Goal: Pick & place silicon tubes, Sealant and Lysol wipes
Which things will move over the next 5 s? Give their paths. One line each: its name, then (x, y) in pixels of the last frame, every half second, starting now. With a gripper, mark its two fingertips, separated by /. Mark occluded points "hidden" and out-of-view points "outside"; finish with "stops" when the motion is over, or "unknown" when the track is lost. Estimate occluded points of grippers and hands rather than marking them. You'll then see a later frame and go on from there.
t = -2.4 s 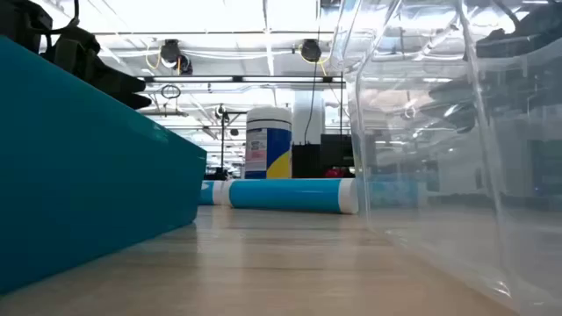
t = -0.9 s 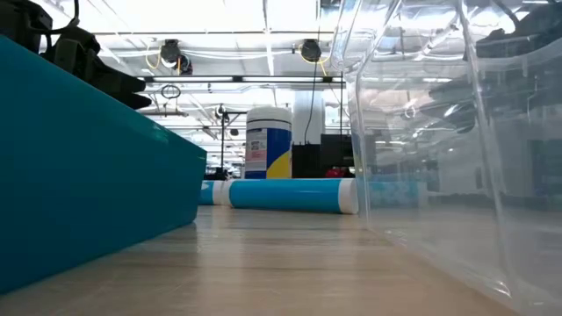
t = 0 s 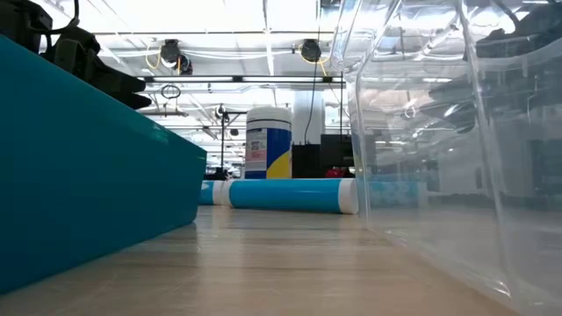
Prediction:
right gripper: (429, 92)/(420, 110) (429, 92)/(420, 110) (429, 92)/(420, 110) (429, 92)/(420, 110) (429, 92)/(420, 110) (429, 92)/(420, 110) (429, 92)/(420, 110) (429, 54)/(420, 73) (428, 32)/(421, 51) (424, 44)/(417, 59) (415, 81)/(402, 89)

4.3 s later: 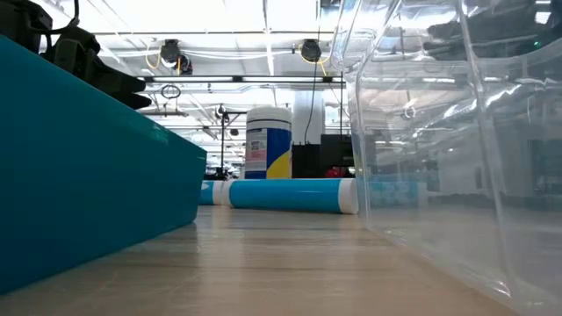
clear plastic bin: (461, 136) (461, 136) (461, 137) (458, 141) (457, 143) (453, 143) (447, 141) stops
right gripper: (428, 30)/(422, 47) (418, 66)/(408, 77) (404, 100)/(389, 106) (407, 125)/(388, 129) (407, 145)/(386, 146) (412, 163)/(389, 164) (422, 182)/(394, 182) (423, 187)/(393, 187) (421, 188)/(390, 188) stops

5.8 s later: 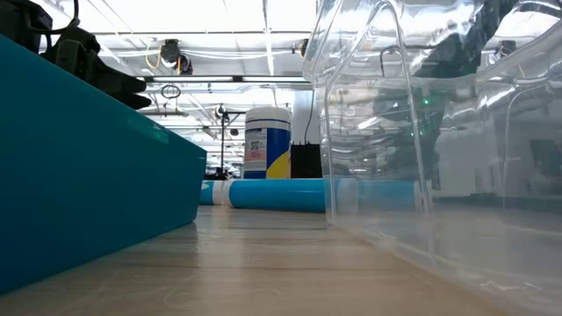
orange and white sealant tube: hidden hidden hidden hidden hidden hidden hidden hidden hidden (367, 112) (346, 90)
right gripper: (416, 191)/(388, 191) (420, 193)/(393, 193) (419, 193)/(394, 193) (417, 193)/(395, 193) (413, 193)/(396, 193) (410, 193)/(397, 193) (405, 189)/(395, 189) (398, 178)/(389, 179) (393, 143)/(384, 145) (383, 112)/(374, 117) (365, 90)/(358, 97)

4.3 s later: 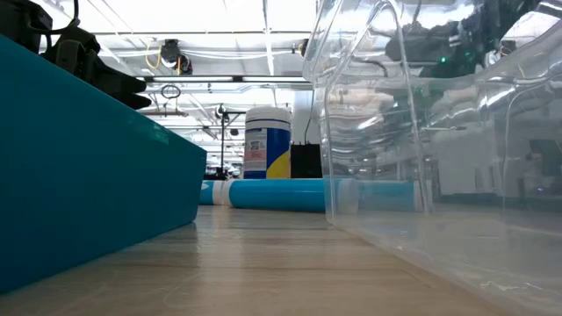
orange and white sealant tube: (376, 121) (355, 99) (333, 77) (335, 36) hidden hidden hidden hidden hidden hidden hidden
right gripper: (390, 121)/(381, 126) (372, 99)/(364, 105) (354, 77)/(347, 85) (352, 36)/(343, 46) outside outside outside outside outside outside outside

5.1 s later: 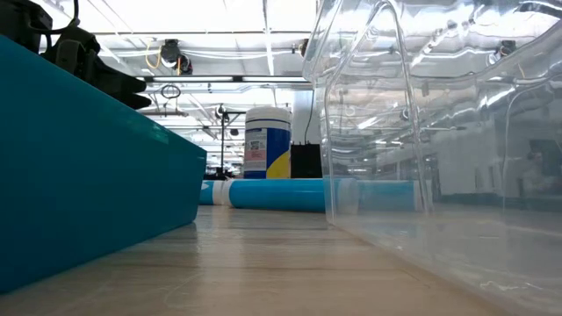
left gripper: (146, 85)/(152, 102) (147, 74)/(152, 95) (136, 29)/(152, 61) (136, 3)/(156, 42) (167, 4)/(186, 32) (220, 1)/(243, 5) (230, 0)/(256, 0) (230, 0)/(258, 0) (241, 0)/(268, 0) (259, 0)/(279, 0) (267, 0)/(277, 0)
right gripper: outside outside outside (282, 25)/(289, 39) (281, 34)/(288, 48) (281, 36)/(288, 50) (281, 34)/(288, 48) (281, 32)/(288, 46) (281, 32)/(288, 46) (280, 35)/(288, 49) (280, 40)/(287, 54)

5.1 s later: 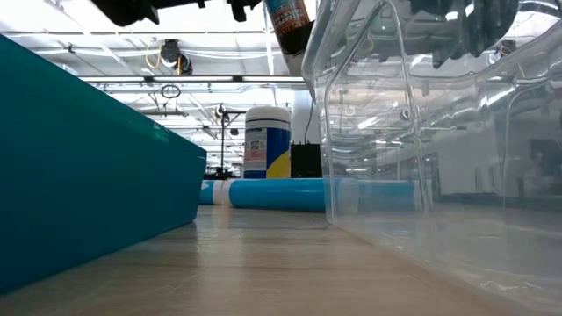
clear plastic bin: (446, 139) (446, 139) (446, 139) (446, 139) (446, 139) (460, 134) (479, 130) (501, 126) (524, 123) (527, 123) (505, 123)
orange and white sealant tube: (289, 18) (226, 19) (95, 18) (70, 13) (234, 9) (310, 11) hidden hidden hidden hidden (465, 16)
left gripper: (268, 0)/(277, 0) outside outside (145, 0)/(153, 14) outside outside outside outside outside outside outside
right gripper: (280, 40)/(287, 54) (281, 39)/(286, 55) (281, 42)/(286, 57) (281, 42)/(286, 57) (321, 0)/(325, 16) outside outside outside outside outside outside

